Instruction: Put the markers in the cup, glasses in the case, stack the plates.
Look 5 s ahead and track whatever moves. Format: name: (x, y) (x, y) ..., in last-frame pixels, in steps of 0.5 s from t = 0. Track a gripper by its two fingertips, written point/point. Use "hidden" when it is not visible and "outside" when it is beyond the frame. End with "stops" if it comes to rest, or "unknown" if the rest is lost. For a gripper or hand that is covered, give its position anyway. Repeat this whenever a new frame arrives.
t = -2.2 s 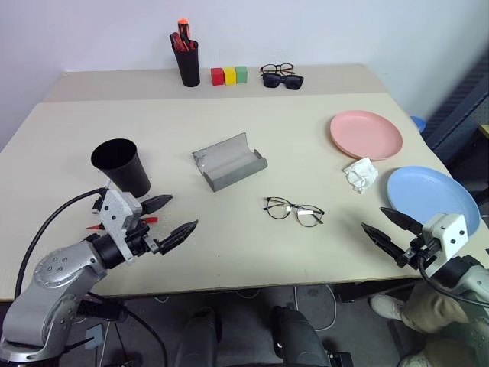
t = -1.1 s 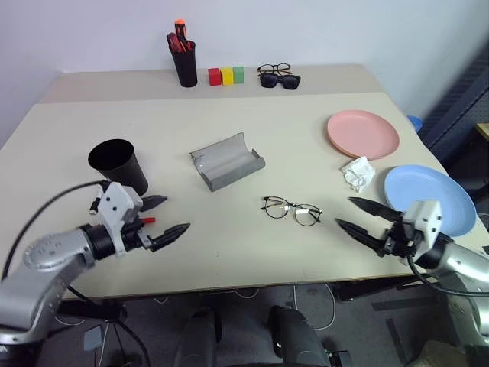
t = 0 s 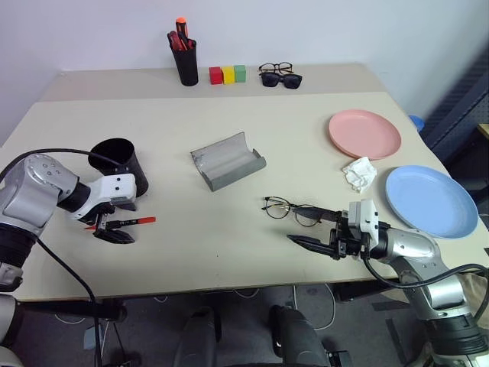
red and black pen: (121, 224) (120, 225) (119, 227) (128, 228) (149, 229) (170, 230) (172, 156) (126, 89) (114, 101) (126, 141) (132, 162)
left gripper: (136, 209)/(134, 242) (135, 216)/(135, 241) (134, 224)/(135, 243) (139, 228)/(142, 242) (154, 227)/(158, 239) (170, 227)/(174, 235) (170, 152)/(175, 156) (124, 88)/(131, 89) (110, 100)/(119, 102) (105, 120)/(136, 123) (83, 133)/(125, 139)
right gripper: (292, 209)/(287, 236) (292, 205)/(287, 231) (293, 202)/(287, 228) (294, 201)/(287, 226) (294, 200)/(288, 225) (295, 199)/(288, 224) (293, 184)/(286, 208) (288, 158)/(279, 182) (287, 155)/(277, 179) (288, 156)/(278, 179) (288, 160)/(279, 183)

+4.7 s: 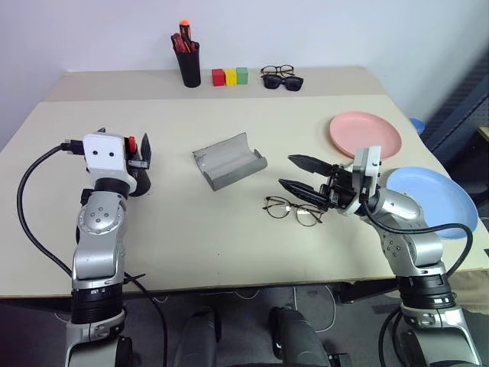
white marker with black cap: hidden (100, 193) (100, 193) (100, 193) (100, 193) (64, 203) (104, 156) (108, 110) (111, 122) (117, 148) (125, 161)
left gripper: (103, 128)/(146, 133) (70, 136)/(111, 142) (42, 183)/(79, 195) (73, 172)/(103, 190) (93, 195)/(102, 198) (60, 209)/(68, 211) (98, 164)/(109, 166) (104, 119)/(114, 120) (97, 123)/(113, 124) (89, 138)/(113, 140) (165, 133)/(194, 151)
right gripper: (288, 157)/(278, 180) (288, 163)/(280, 185) (282, 164)/(274, 186) (286, 166)/(276, 187) (290, 168)/(280, 189) (288, 166)/(279, 188) (292, 159)/(283, 180) (296, 156)/(286, 178) (293, 158)/(284, 181) (290, 160)/(281, 183) (305, 163)/(296, 185)

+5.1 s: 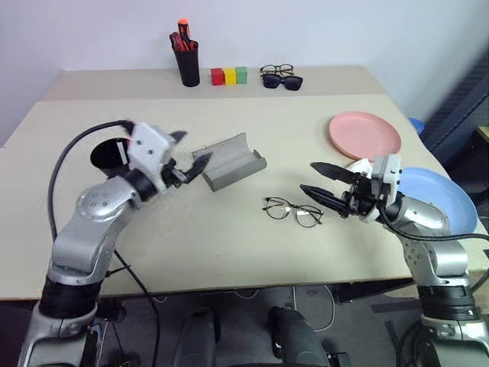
gray glasses case: (229, 162) (230, 164) (235, 172) (253, 188) (273, 187) (264, 182) stops
left gripper: (186, 132)/(212, 153) (213, 161)/(226, 173) (231, 187)/(236, 194) (245, 205)/(249, 212) (265, 203)/(269, 210) (257, 196)/(261, 206) (252, 190)/(263, 220) (223, 194)/(232, 234) (210, 207)/(218, 244) (203, 212)/(213, 247) (206, 210)/(216, 245)
right gripper: (309, 164)/(300, 186) (321, 168)/(309, 189) (329, 170)/(314, 190) (329, 171)/(314, 191) (330, 175)/(316, 196) (327, 185)/(314, 207) (317, 199)/(309, 221) (305, 197)/(300, 219) (302, 201)/(300, 221) (294, 202)/(295, 222) (294, 206)/(295, 227)

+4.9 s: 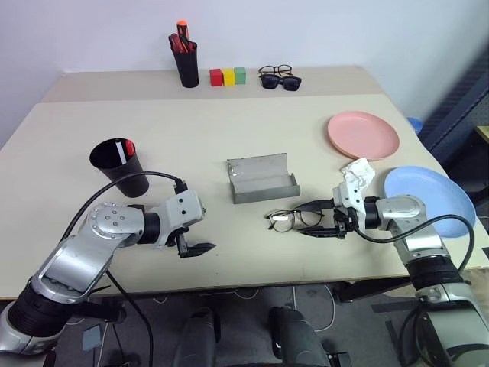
gray glasses case: (264, 180) (264, 180) (262, 180) (260, 181) (257, 182) (257, 181) (262, 181) (265, 182) (268, 185) (270, 190) (268, 190)
thin-framed round glasses: (295, 219) (294, 218) (296, 215) (298, 213) (275, 172) (262, 179) (265, 184) (267, 184) (270, 184) hidden hidden
left gripper: (206, 210)/(216, 245) (206, 209)/(216, 245) (209, 209)/(217, 247) (213, 209)/(217, 249) (213, 211)/(219, 250) (208, 212)/(217, 250) (198, 173)/(214, 198) (227, 156)/(238, 170) (262, 155)/(267, 161) (267, 202)/(270, 209) (303, 172)/(313, 208)
right gripper: (295, 208)/(296, 230) (293, 196)/(292, 216) (293, 201)/(293, 214) (293, 205)/(293, 212) (272, 168)/(273, 174) (255, 166)/(256, 180) (297, 159)/(293, 188) (342, 172)/(328, 203) (377, 185)/(353, 215) (390, 179)/(361, 202) (413, 208)/(384, 219)

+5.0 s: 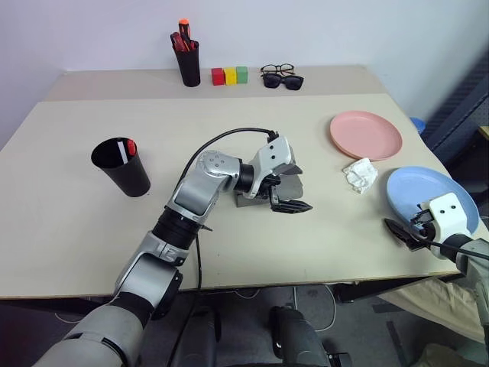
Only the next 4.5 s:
blue plate: (432, 202) (435, 203) (426, 142) (397, 125) (374, 129) (361, 131) stops
crumpled white tissue: (360, 174) (360, 174) (360, 174) (358, 174) (356, 174) (354, 173) (353, 157) (358, 107) (359, 121) (360, 136)
left gripper: (303, 172)/(313, 208) (306, 171)/(316, 206) (298, 166)/(313, 198) (292, 162)/(310, 191) (292, 158)/(313, 186) (290, 154)/(311, 181) (283, 151)/(307, 178) (273, 149)/(298, 174) (235, 166)/(262, 190) (198, 184)/(226, 206)
right gripper: (413, 208)/(384, 219) (403, 206)/(394, 209) (394, 147)/(387, 151) (379, 140)/(366, 146) (378, 158)/(356, 167) (364, 168)/(348, 175) (357, 156)/(352, 161) (364, 111)/(357, 117) (371, 141)/(355, 155) (377, 171)/(353, 193)

